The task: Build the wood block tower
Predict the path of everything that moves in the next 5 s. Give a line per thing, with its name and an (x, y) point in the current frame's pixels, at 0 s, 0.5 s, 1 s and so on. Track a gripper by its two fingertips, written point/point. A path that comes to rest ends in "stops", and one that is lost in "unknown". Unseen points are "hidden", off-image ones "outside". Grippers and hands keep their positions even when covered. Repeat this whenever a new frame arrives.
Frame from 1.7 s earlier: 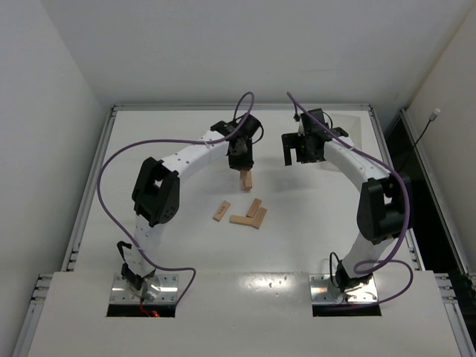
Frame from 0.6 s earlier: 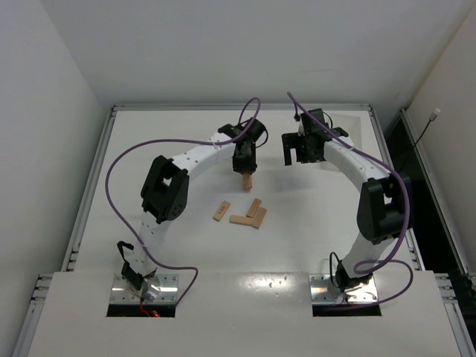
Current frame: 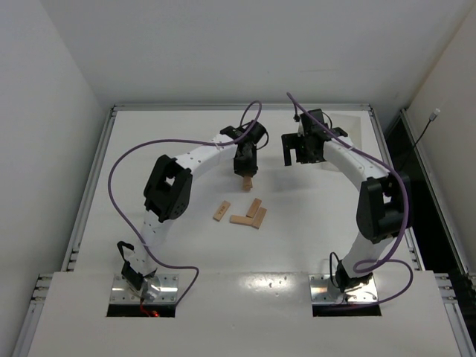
wooden block: (248, 180) (248, 180) (248, 180) (247, 180) (246, 180) (242, 177) (238, 173) stops
wooden block: (247, 177) (247, 177) (247, 177) (246, 177) (245, 177) (242, 174) (238, 170) stops
robot's left gripper: (248, 177)/(252, 177) (245, 177)/(256, 176) (244, 179)/(255, 179) (245, 183)/(252, 183) (247, 183)/(251, 183) (245, 181)/(249, 181) (235, 174)/(239, 174) (231, 173)/(245, 172) (228, 172)/(245, 172) (226, 135)/(249, 133) (162, 135)/(186, 128)
robot's right gripper: (286, 164)/(308, 161) (285, 164)/(308, 161) (285, 164)/(308, 162) (286, 165)/(309, 163) (287, 165)/(310, 163) (287, 166)/(309, 164) (286, 166)/(309, 164) (286, 167)/(308, 165) (286, 169)/(308, 166) (282, 175)/(302, 170) (247, 197)/(250, 177)

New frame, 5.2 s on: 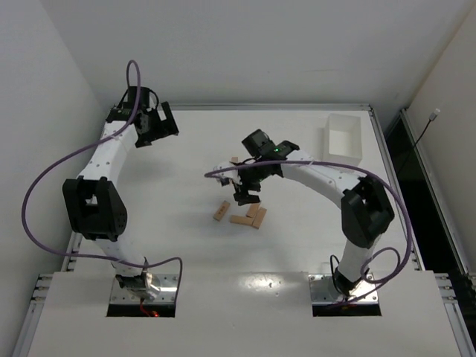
wooden block with dark marking: (222, 210) (222, 210) (222, 210) (222, 210) (221, 210) (221, 206) (229, 169) (237, 155) (238, 156) (237, 157) (237, 163)
robot's left gripper: (154, 142)/(177, 133) (154, 147)/(175, 137) (157, 150)/(177, 140) (158, 153)/(178, 142) (157, 153)/(177, 142) (157, 155)/(177, 144) (153, 161)/(175, 150) (150, 160)/(172, 150) stops
robot's right gripper: (238, 204)/(232, 186) (230, 206)/(222, 195) (228, 211)/(219, 202) (225, 213)/(217, 205) (223, 214)/(217, 208) (223, 213)/(221, 210) (224, 169)/(226, 166) (238, 157)/(241, 156) (234, 155)/(238, 155) (233, 158)/(237, 158) (233, 165)/(237, 165)

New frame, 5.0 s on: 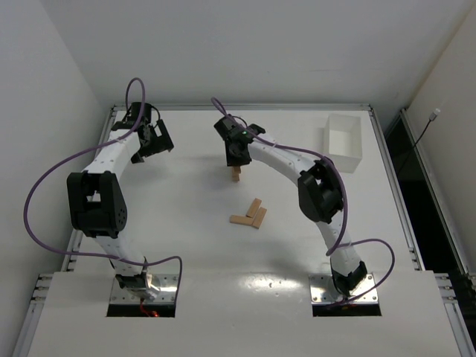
wooden block: (241, 220) (241, 220) (241, 220) (241, 220) (241, 220) (241, 220) (241, 220) (241, 220) (240, 220) (227, 186) (233, 160)
robot's right gripper: (233, 165)/(237, 165) (233, 167)/(236, 167) (232, 164)/(235, 164) (226, 164)/(240, 162) (232, 174)/(245, 167) (249, 213)/(249, 203) (242, 227)/(240, 217) (241, 226)/(240, 216) (240, 223)/(240, 220) (225, 191)/(226, 187) (230, 153)/(233, 152)

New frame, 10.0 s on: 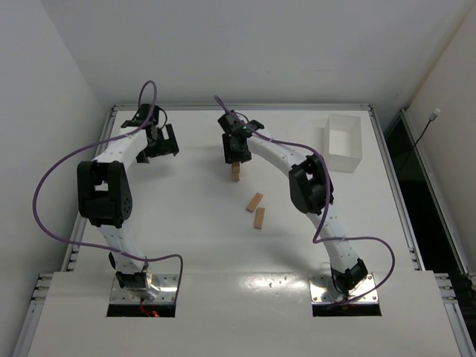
wooden block: (254, 202) (254, 202) (254, 202) (254, 202) (254, 202) (254, 202) (254, 202) (254, 202) (253, 202) (246, 192) (239, 176)
robot's left gripper: (152, 161)/(175, 154) (152, 160)/(175, 154) (153, 160)/(176, 153) (154, 155)/(178, 148) (159, 154)/(182, 149) (160, 157)/(183, 152) (161, 156)/(183, 151) (161, 159)/(184, 154) (161, 159)/(184, 154) (161, 159)/(183, 154) (153, 162)/(176, 154)
robot's right gripper: (231, 162)/(239, 161) (224, 164)/(243, 161) (223, 151)/(244, 145) (262, 182)/(270, 168) (266, 198)/(261, 186) (256, 201)/(250, 195) (257, 208)/(250, 203) (253, 206)/(247, 200) (255, 207)/(249, 202) (250, 205)/(247, 202) (227, 161)/(230, 157)

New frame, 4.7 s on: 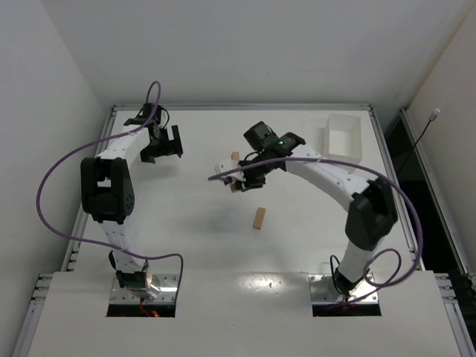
wooden block: (240, 184) (238, 170) (236, 155) (235, 158) stops
robot's left gripper: (158, 161)/(181, 156) (151, 161)/(174, 153) (149, 160)/(172, 152) (149, 158)/(172, 150) (150, 158)/(173, 150) (150, 158)/(173, 150) (156, 158)/(179, 151) stops
robot's right gripper: (240, 190)/(238, 186) (228, 153)/(232, 152) (233, 154)/(237, 154) (232, 154)/(236, 154) (231, 156)/(235, 156) (225, 157)/(238, 156) (221, 142)/(237, 140) (222, 153)/(238, 150) (224, 157)/(241, 155) (226, 160)/(240, 158) (226, 163)/(239, 161)

